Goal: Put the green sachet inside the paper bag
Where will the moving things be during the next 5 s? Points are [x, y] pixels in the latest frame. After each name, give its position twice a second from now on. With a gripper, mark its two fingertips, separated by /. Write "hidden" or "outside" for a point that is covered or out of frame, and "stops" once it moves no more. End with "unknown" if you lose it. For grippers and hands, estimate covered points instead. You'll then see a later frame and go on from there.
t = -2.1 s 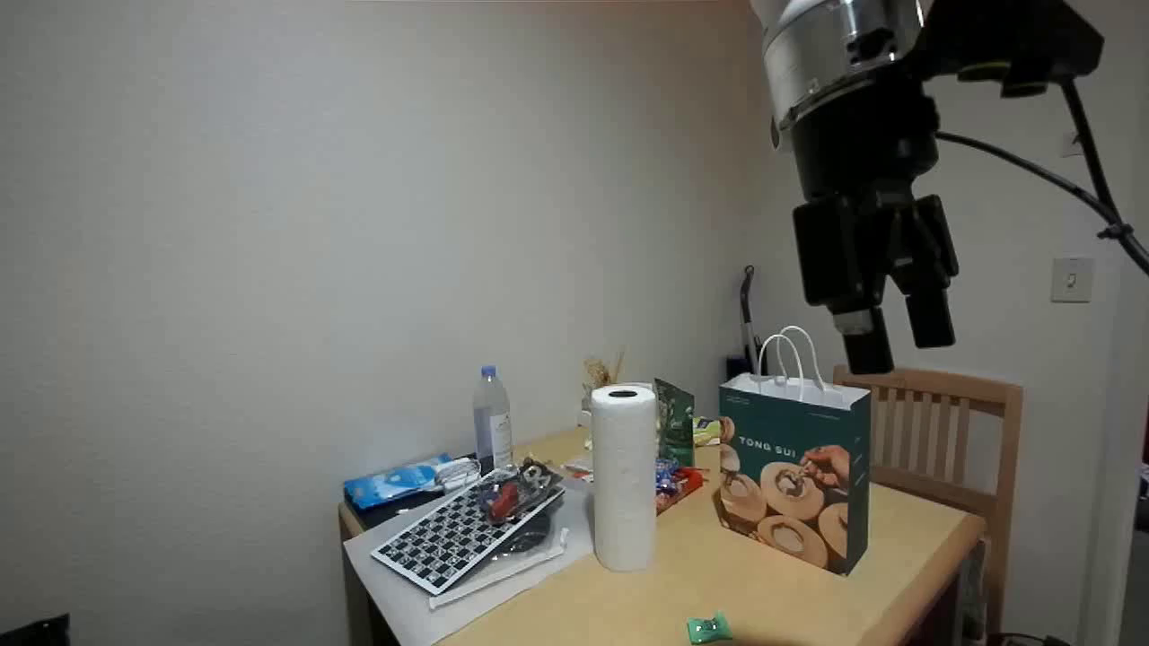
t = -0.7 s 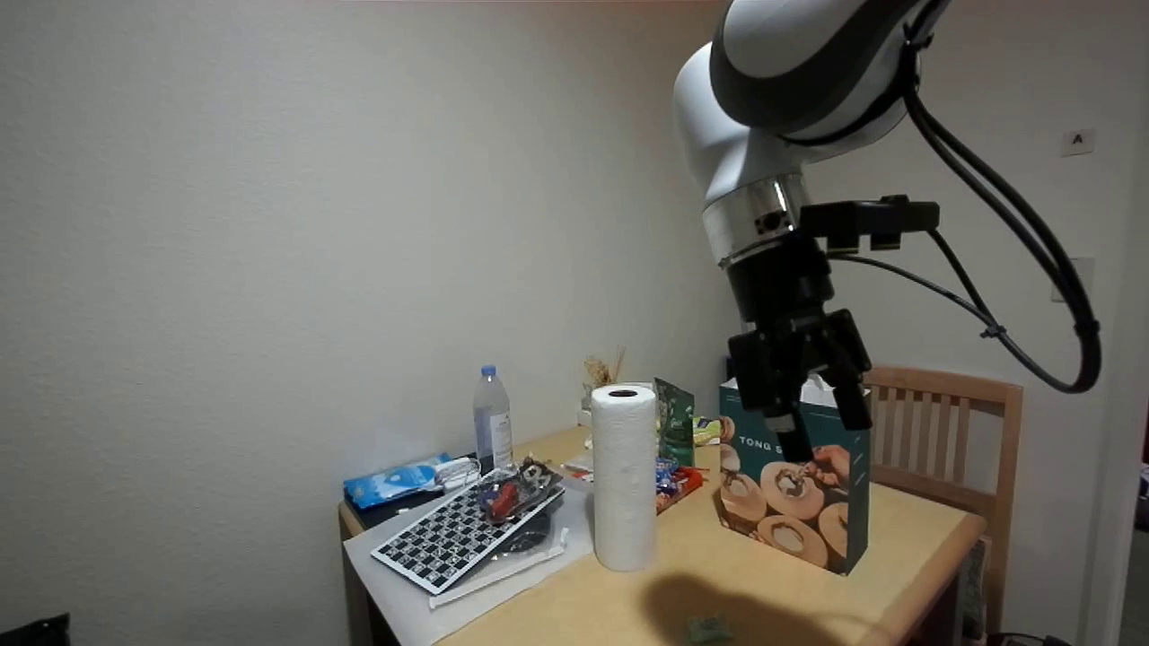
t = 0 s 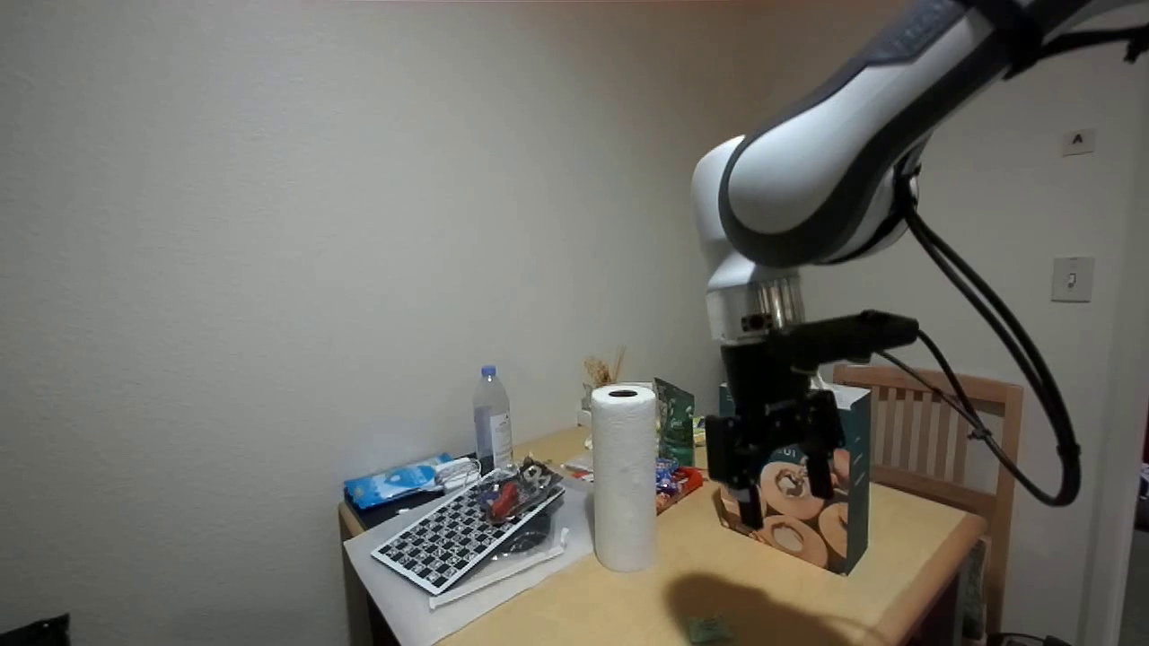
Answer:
green sachet: [709, 628] [709, 628] [709, 628] [709, 628] [709, 628] [709, 628] [709, 628] [709, 628] [709, 628] [715, 614] [732, 573]
gripper: [822, 498]/[756, 525] [837, 534]/[775, 567] [827, 528]/[772, 565] [795, 532]/[745, 570] [772, 543]/[729, 584] [754, 546]/[714, 590] [744, 571]/[724, 622] [737, 576]/[720, 628] [716, 593]/[710, 644] [717, 617]/[718, 640] [728, 601]/[727, 607]

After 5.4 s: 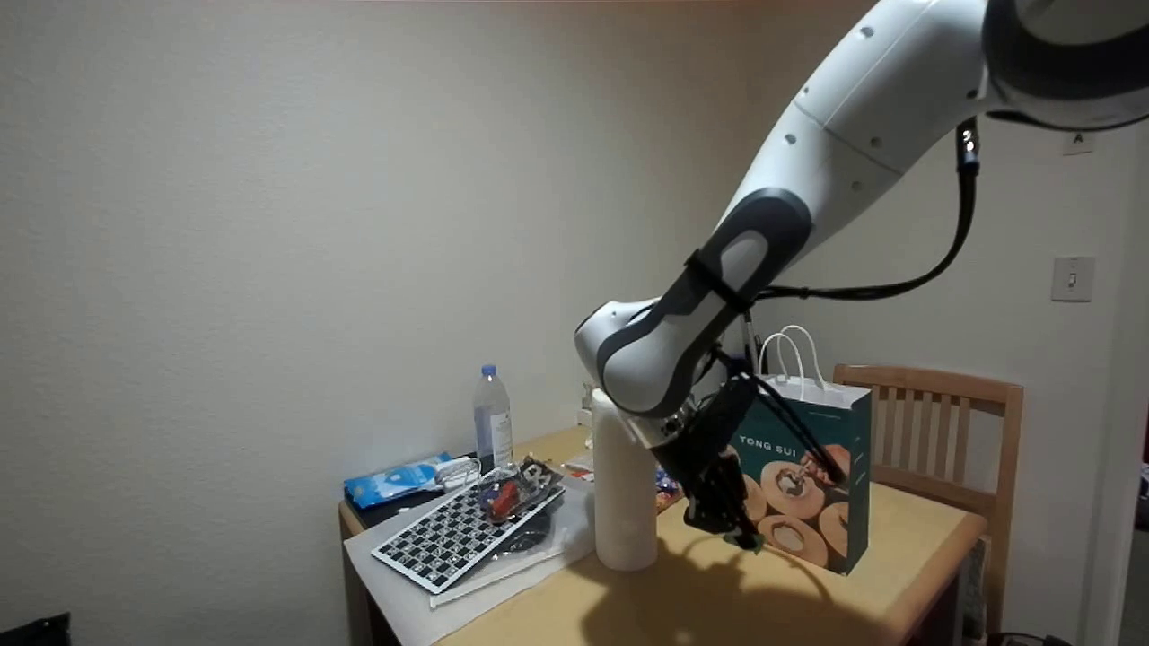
green sachet: [745, 540] [783, 469] [784, 453] [795, 409] [813, 398] [830, 373] [834, 364] [832, 367] [829, 373] [841, 365] [844, 412]
gripper: [752, 541]/[750, 546] [781, 462]/[777, 465] [783, 459]/[778, 463] [801, 412]/[795, 415] [817, 397]/[810, 399] [834, 372]/[827, 374] [842, 360]/[835, 361] [834, 370]/[828, 370] [838, 372]/[824, 374] [850, 363]/[804, 369] [854, 355]/[791, 362]

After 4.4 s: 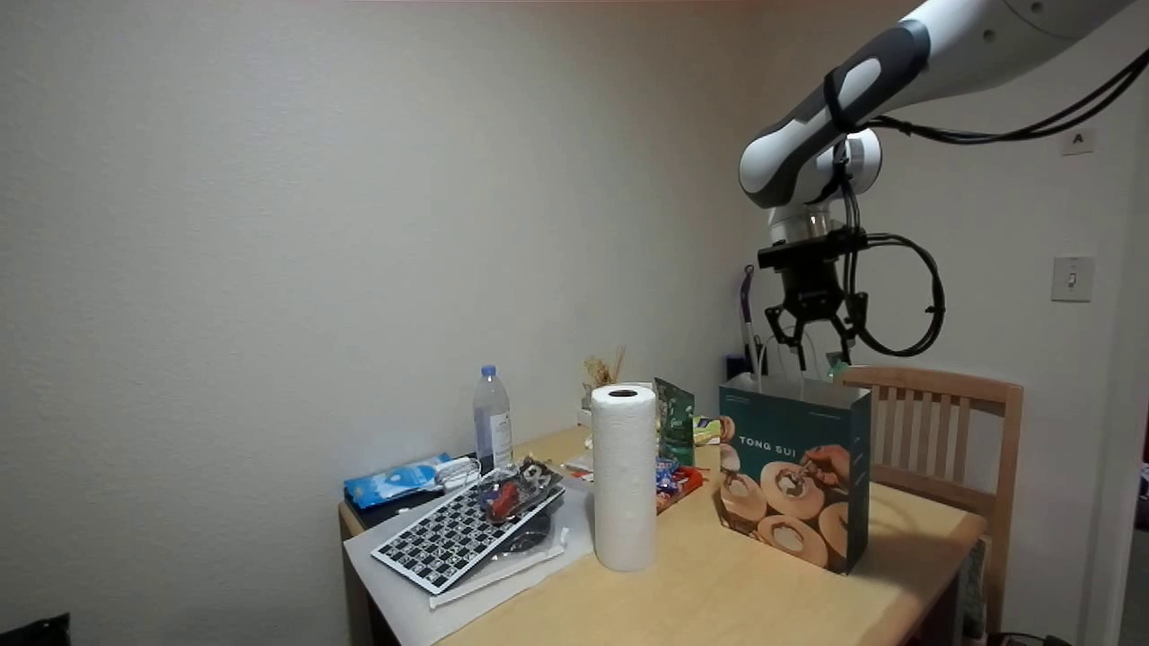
green sachet: [838, 368] [846, 384] [838, 525] [830, 640] stops
gripper: [848, 366]/[808, 370] [856, 355]/[792, 363] [847, 352]/[783, 365] [827, 347]/[763, 362] [826, 346]/[761, 362] [852, 384]/[784, 405] [885, 394]/[819, 420] [873, 469]/[804, 501] [877, 505]/[809, 541] [876, 590]/[802, 609] [878, 612]/[806, 627]

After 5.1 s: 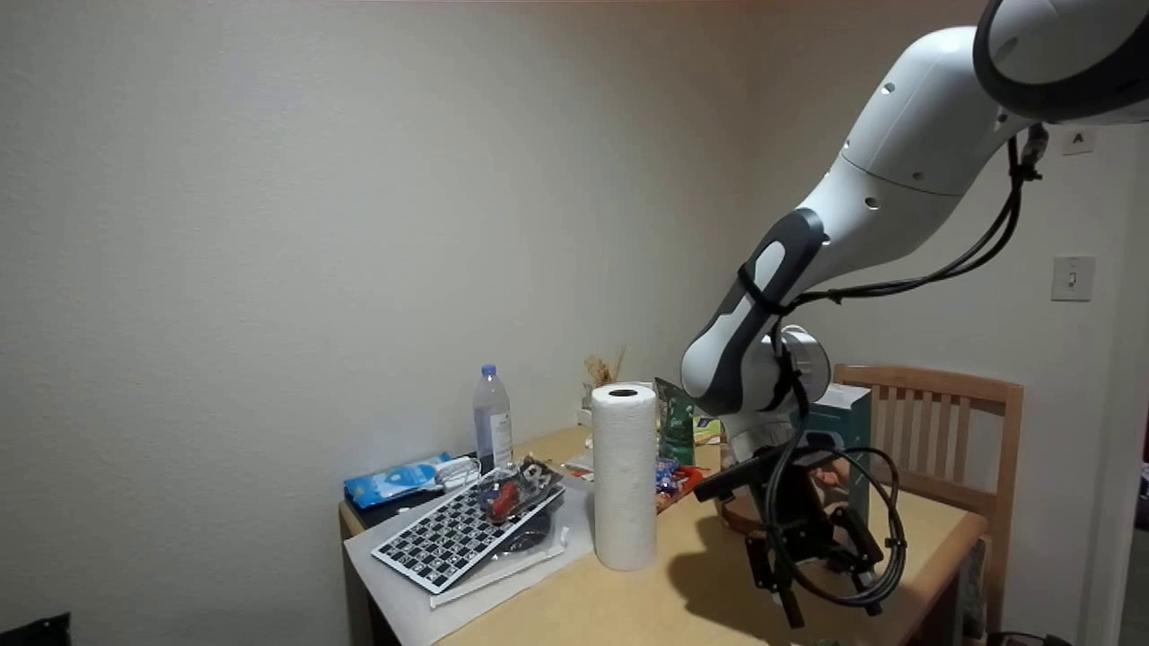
green sachet: [828, 644] [828, 644] [828, 644] [828, 644] [828, 644] [828, 644] [825, 643] [815, 602] [805, 512] [802, 441] [802, 379]
gripper: [873, 616]/[803, 628] [849, 624]/[789, 623] [838, 626]/[799, 617] [848, 631]/[811, 622] [853, 644]/[821, 635] outside/[818, 643] outside [813, 627]/[813, 627] [797, 510]/[796, 509] [801, 441]/[801, 441] [796, 381]/[796, 381]

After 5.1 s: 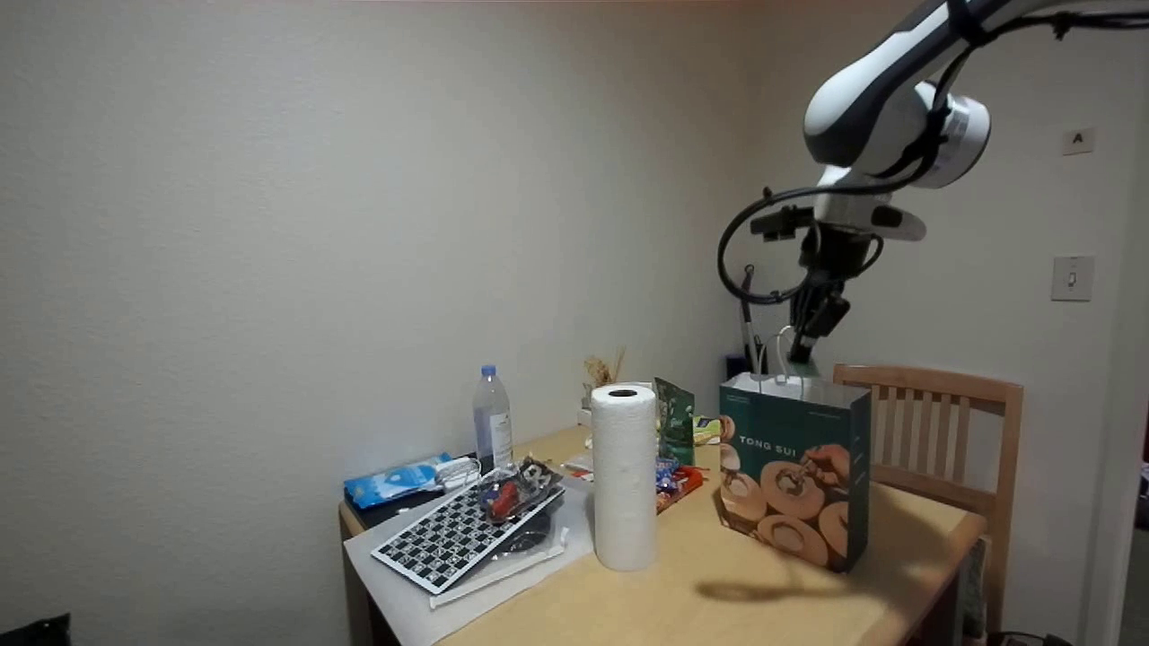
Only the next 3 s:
green sachet: [802, 364] [798, 308] [792, 301] [784, 320] [803, 332] [797, 391] hidden
gripper: [799, 363]/[799, 363] [805, 281]/[805, 281] [776, 327]/[776, 326] [770, 335]/[770, 335] [799, 316]/[804, 312] [803, 316]/[815, 309] [812, 316]/[821, 305]

